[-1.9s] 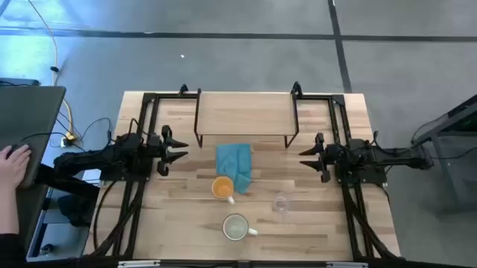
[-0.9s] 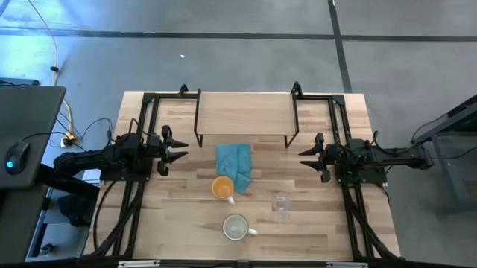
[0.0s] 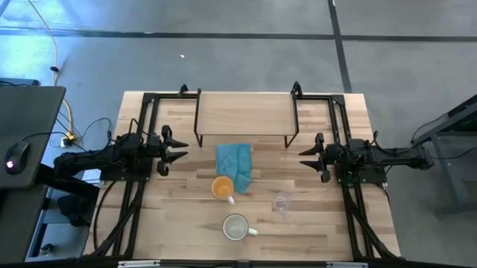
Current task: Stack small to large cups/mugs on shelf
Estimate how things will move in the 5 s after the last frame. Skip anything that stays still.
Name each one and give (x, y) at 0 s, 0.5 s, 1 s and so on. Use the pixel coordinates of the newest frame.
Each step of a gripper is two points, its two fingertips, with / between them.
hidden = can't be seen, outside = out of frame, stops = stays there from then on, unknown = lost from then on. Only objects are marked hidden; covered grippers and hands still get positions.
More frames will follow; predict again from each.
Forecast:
robot's left gripper: (189, 146)/(188, 152) (189, 146)/(188, 152) (188, 145)/(187, 151) (187, 148)/(186, 154) (186, 157)/(183, 164) (187, 155)/(185, 162) (187, 149)/(185, 156) (184, 159)/(181, 166) (185, 163)/(182, 169) (186, 158)/(183, 164) (185, 158)/(182, 164)

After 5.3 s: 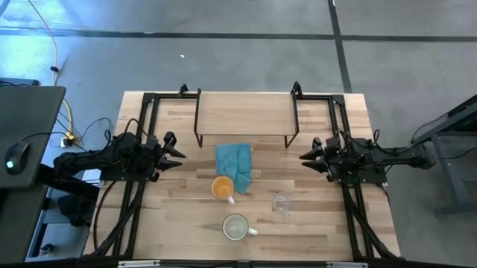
robot's right gripper: (301, 163)/(299, 158) (295, 164)/(294, 159) (286, 180)/(286, 174) (289, 186)/(291, 180) (289, 195)/(291, 189) (287, 197)/(290, 191) (287, 197)/(290, 191) (288, 196)/(291, 190) (288, 196)/(291, 191) (287, 199)/(290, 193) (287, 196)/(288, 195)

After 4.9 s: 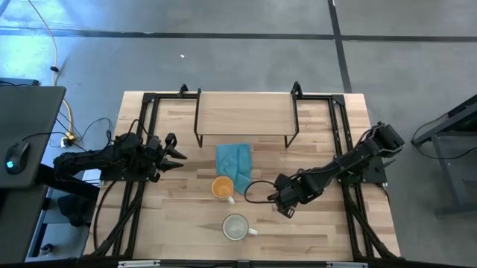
clear plastic cup: (280, 204) (279, 204) hidden hidden hidden (271, 127) (275, 119) (280, 112) stops
robot's right gripper: (287, 197)/(289, 194) (286, 196)/(286, 196) (280, 192)/(280, 192) (273, 176)/(273, 176) (272, 144)/(272, 144) (279, 114)/(279, 114) (281, 102)/(281, 102) stops

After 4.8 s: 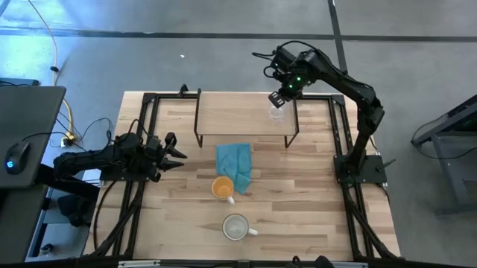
robot's left gripper: (187, 158)/(184, 164) (187, 158)/(184, 164) (187, 158)/(184, 164) (187, 158)/(184, 164) (187, 158)/(184, 164) (187, 158)/(184, 164) (187, 158)/(184, 164) (187, 158)/(184, 164) (182, 170)/(178, 175) (185, 169)/(181, 174) (187, 169)/(183, 175)
robot's right gripper: (284, 100)/(284, 100) (284, 100)/(284, 100) (282, 103)/(282, 103) (286, 103)/(286, 103) (285, 102)/(285, 102) (282, 103)/(285, 102) (282, 102)/(285, 101) (278, 97)/(280, 96) (266, 132)/(266, 129) (272, 172)/(271, 168) (281, 194)/(279, 190)

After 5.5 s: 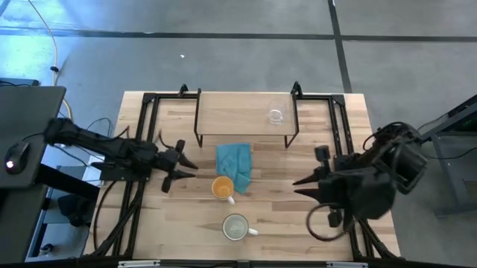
white mug with orange interior: (223, 188) (223, 188) (223, 188) (223, 188) (223, 188) (223, 188) (223, 188) (223, 188) (223, 188) (222, 189) (228, 175)
robot's left gripper: (200, 170)/(198, 176) (216, 176)/(215, 182) (214, 175)/(213, 182) (213, 176)/(213, 182) (214, 176)/(214, 183) (213, 175)/(213, 181) (215, 173)/(216, 179) (218, 175)/(219, 181) (219, 177)/(220, 183) (222, 178)/(222, 178) (229, 163)/(229, 164)
robot's right gripper: (295, 190)/(294, 185) (309, 180)/(310, 175) (313, 166)/(315, 160) (302, 157)/(304, 152) (290, 168)/(289, 163) (293, 185)/(291, 182) (287, 163)/(286, 161) stops

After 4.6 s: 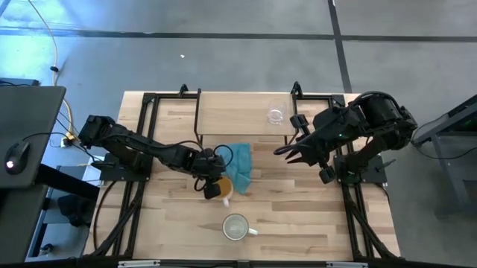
white mug with orange interior: (222, 189) (230, 172) (236, 146) (243, 124) (243, 112) stops
robot's left gripper: (222, 177)/(223, 177) (229, 157)/(229, 158) (233, 129)/(233, 129) (244, 108)/(244, 108) (242, 101)/(242, 101) (240, 96)/(240, 96) (240, 97)/(240, 97) (241, 99)/(241, 99) (243, 98)/(244, 100) stops

